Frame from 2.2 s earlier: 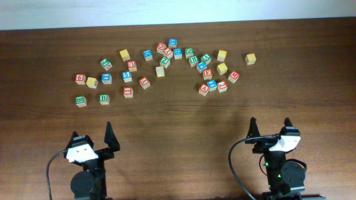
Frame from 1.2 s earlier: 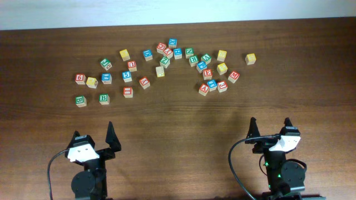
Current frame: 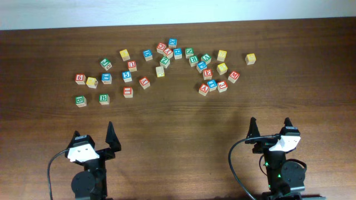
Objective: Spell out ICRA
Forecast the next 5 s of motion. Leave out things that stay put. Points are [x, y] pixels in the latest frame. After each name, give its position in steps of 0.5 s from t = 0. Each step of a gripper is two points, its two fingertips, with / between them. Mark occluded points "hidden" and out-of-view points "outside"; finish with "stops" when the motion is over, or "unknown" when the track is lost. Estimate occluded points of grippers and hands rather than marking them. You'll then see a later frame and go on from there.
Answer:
robot's left gripper: [79, 132]/[107, 124] [79, 132]/[107, 124] [79, 132]/[108, 124] [79, 132]/[107, 124] [79, 132]/[108, 124] [79, 132]/[107, 124] [79, 132]/[107, 124] [79, 132]/[107, 124] [77, 131]/[106, 123] [80, 125]/[110, 120] [53, 114]/[95, 115]

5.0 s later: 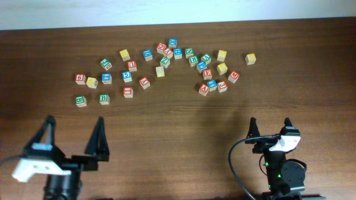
robot's left gripper: [53, 114]/[95, 115] [29, 54]/[78, 52] [55, 16]/[93, 14] [84, 27]/[84, 27] [82, 53]/[112, 49] [102, 54]/[102, 54] [104, 54]/[104, 54] [101, 78]/[125, 72] [119, 92]/[139, 89] [123, 89]/[135, 88] [126, 93]/[134, 92]

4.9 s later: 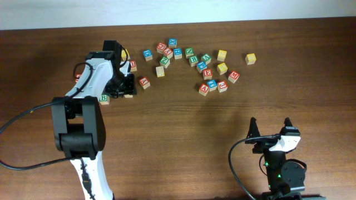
red letter I block: [128, 92] [130, 92] [127, 81] hidden hidden hidden [150, 112] hidden hidden hidden hidden
robot's left gripper: [125, 94]/[134, 93] [127, 91]/[133, 91] [124, 80]/[129, 79] [98, 68]/[104, 67] [98, 70]/[103, 68] [107, 86]/[112, 85] [143, 108]/[148, 108] [167, 117]/[171, 118] [167, 120]/[170, 121] [152, 121]/[158, 121] [145, 122]/[153, 121]

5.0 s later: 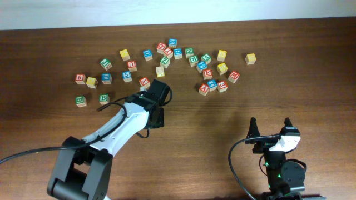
robot's left gripper: [145, 122]/[153, 121] [139, 115]/[163, 118] [153, 110]/[158, 111] [154, 116]/[159, 117] [157, 113]/[161, 114] [160, 111]/[160, 111] [159, 115]/[159, 115] [156, 115]/[156, 115] [154, 121]/[154, 121] [151, 128]/[151, 128] [152, 126]/[152, 126]

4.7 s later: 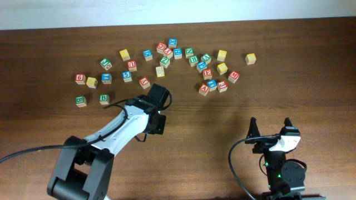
robot's left gripper: [151, 127]/[151, 127] [152, 126]/[152, 126] [152, 125]/[152, 125] [155, 123]/[157, 123] [132, 119]/[150, 119] [135, 124]/[149, 125] [141, 127]/[146, 127] [135, 125]/[140, 125] [127, 125]/[132, 125] [128, 126]/[133, 125] [127, 127]/[135, 127]

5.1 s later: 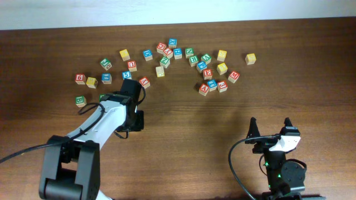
robot's left gripper: [127, 128]/[136, 127] [128, 128]/[135, 127] [127, 128]/[138, 127] [124, 110]/[135, 109] [117, 58]/[123, 57] [117, 69]/[148, 65] [117, 69]/[148, 65] [120, 38]/[152, 34] [158, 30]/[162, 30] [159, 59]/[171, 58] [157, 70]/[169, 70]

